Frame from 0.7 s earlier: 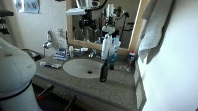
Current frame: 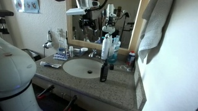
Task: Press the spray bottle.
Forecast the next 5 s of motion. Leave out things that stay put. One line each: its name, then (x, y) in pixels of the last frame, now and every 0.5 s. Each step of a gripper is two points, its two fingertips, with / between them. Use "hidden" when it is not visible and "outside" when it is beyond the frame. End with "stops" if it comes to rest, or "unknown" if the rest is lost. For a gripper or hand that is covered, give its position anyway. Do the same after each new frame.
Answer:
gripper: (95, 35)/(86, 34) (99, 38)/(89, 36) (106, 44)/(96, 42) (108, 48)/(97, 46) (109, 52)/(99, 49) (107, 54)/(102, 53) (105, 56)/(105, 56) (105, 59)/(105, 59) (106, 59)/(106, 59) stops

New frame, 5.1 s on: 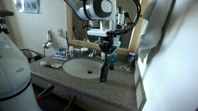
gripper: (107, 59)/(107, 59) (107, 59)/(107, 59) (106, 58)/(105, 58) (105, 58)/(105, 58) (105, 59)/(105, 59) (106, 59)/(106, 59) (106, 59)/(106, 59) (106, 57)/(106, 57) (107, 52)/(107, 52) (108, 46)/(107, 46) (111, 46)/(103, 45)

